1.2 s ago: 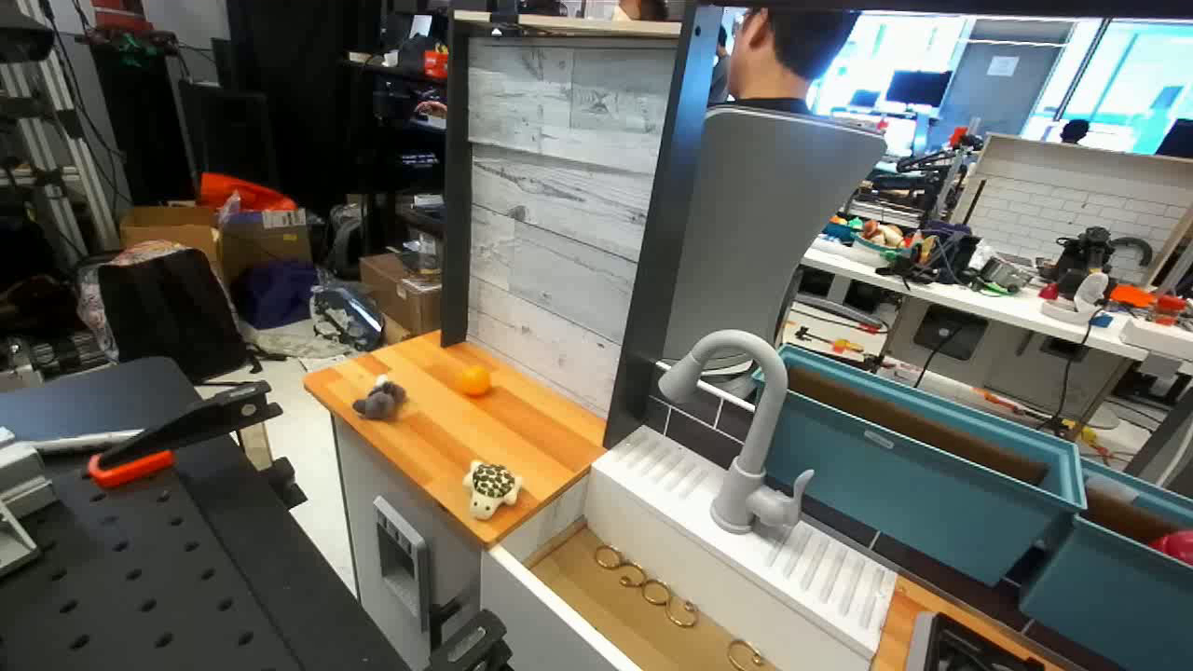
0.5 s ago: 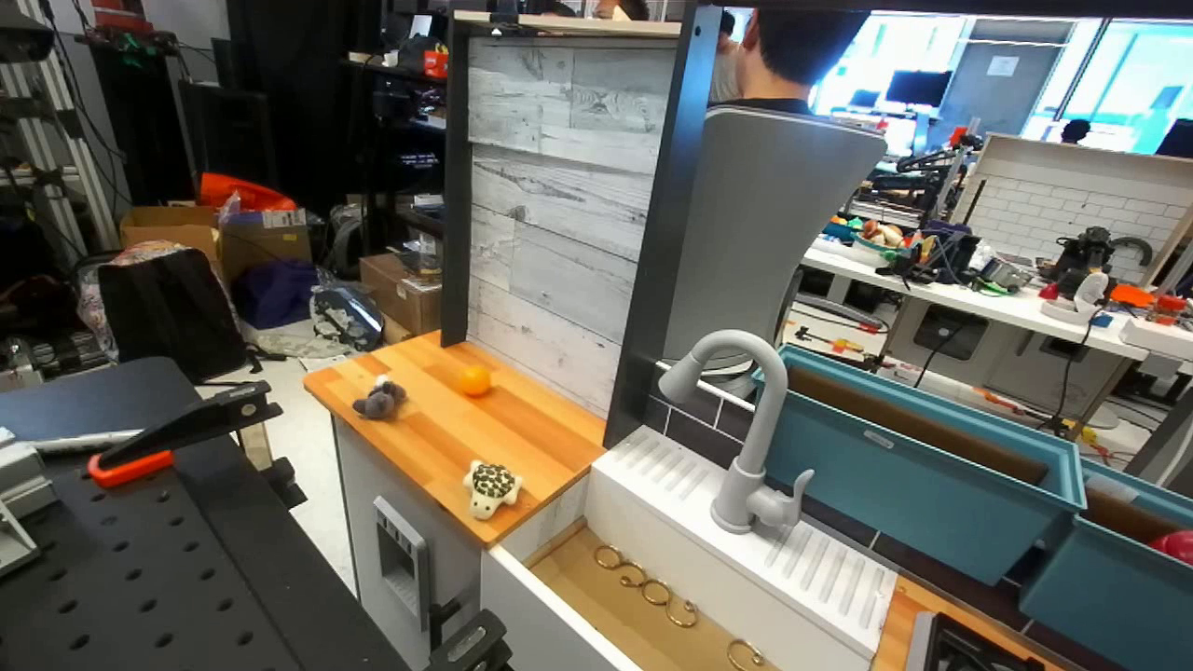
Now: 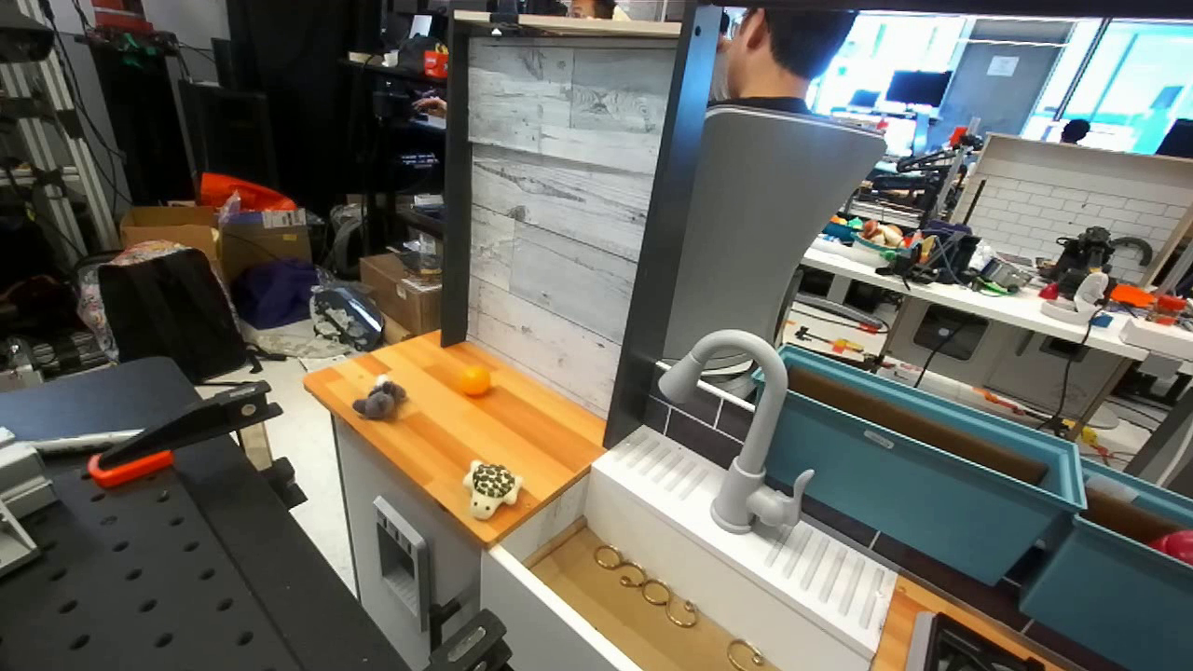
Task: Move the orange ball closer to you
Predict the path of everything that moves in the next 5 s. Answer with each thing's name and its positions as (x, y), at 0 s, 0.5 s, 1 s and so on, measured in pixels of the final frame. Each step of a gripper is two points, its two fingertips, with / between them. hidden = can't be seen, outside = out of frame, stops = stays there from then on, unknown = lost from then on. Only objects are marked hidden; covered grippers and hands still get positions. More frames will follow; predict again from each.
orange ball: (475, 380) (475, 380) (475, 380) (475, 380) (475, 380) (475, 380) (475, 380) (472, 380) (466, 378) (461, 374) (444, 393)
gripper: outside outside (337, 242)/(300, 218) (442, 360)/(399, 328) (480, 343)/(441, 316) (501, 361)/(462, 335) (499, 393)/(458, 368) (489, 404)/(458, 385) (474, 396)/(455, 386) (470, 389)/(451, 379) (453, 415)/(433, 403)

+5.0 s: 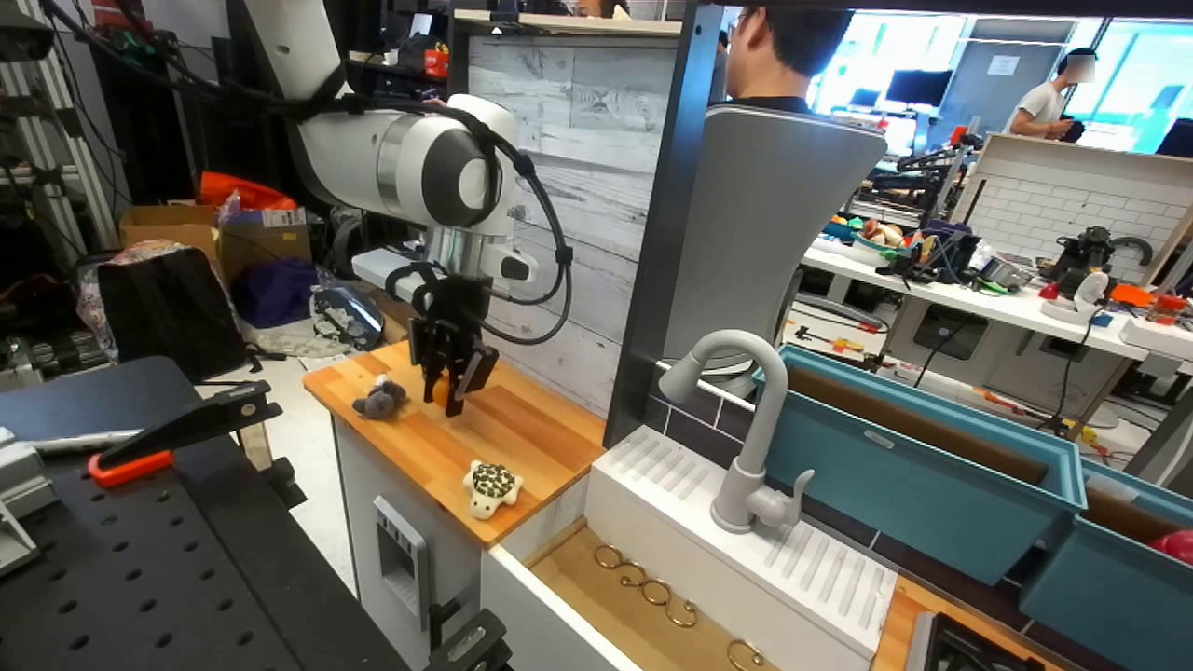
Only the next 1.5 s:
orange ball: (444, 393) (440, 438) stops
gripper: (453, 415)/(433, 403) (447, 460)/(427, 445) (453, 462)/(425, 440) (447, 453)/(404, 421)

